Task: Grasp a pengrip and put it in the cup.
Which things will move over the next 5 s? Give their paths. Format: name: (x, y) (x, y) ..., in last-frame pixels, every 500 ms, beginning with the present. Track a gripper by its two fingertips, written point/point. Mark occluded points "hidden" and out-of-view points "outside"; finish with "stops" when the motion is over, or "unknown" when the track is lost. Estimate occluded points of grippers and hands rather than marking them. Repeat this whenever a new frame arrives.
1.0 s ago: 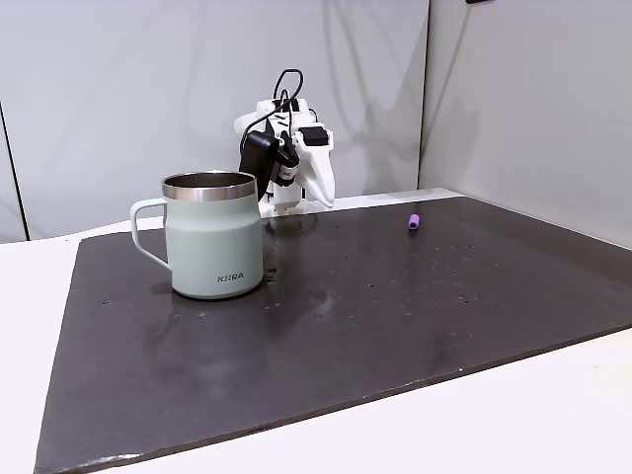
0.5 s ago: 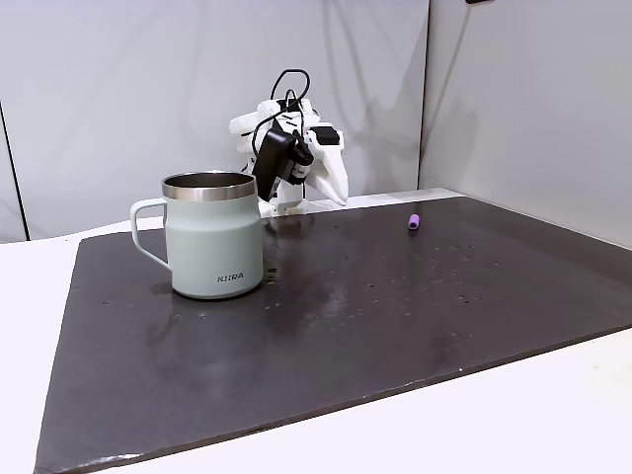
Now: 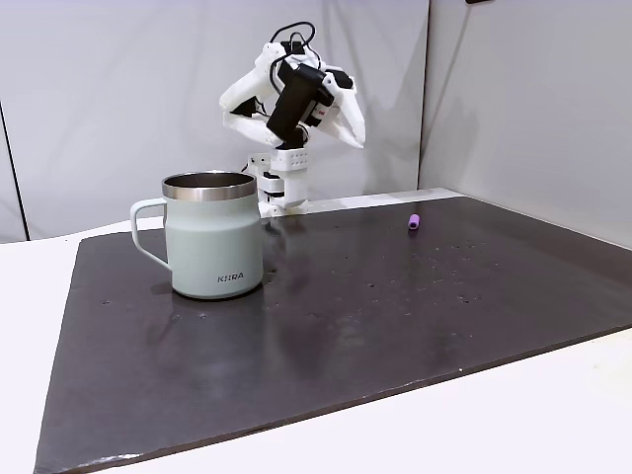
purple pen grip: (414, 222) (414, 222) (414, 222) (414, 222) (407, 213) (396, 198) (385, 184) (290, 142) (251, 132) (227, 130) (207, 128)
white robot gripper: (357, 147)/(362, 145) (389, 146)/(415, 143) (396, 184)/(425, 182) (400, 216)/(430, 215) (395, 218)/(421, 217) (388, 203)/(406, 202) (380, 188)/(391, 187) (280, 140)/(287, 142) (239, 126)/(247, 129) (214, 121)/(222, 124) (194, 118)/(202, 119)

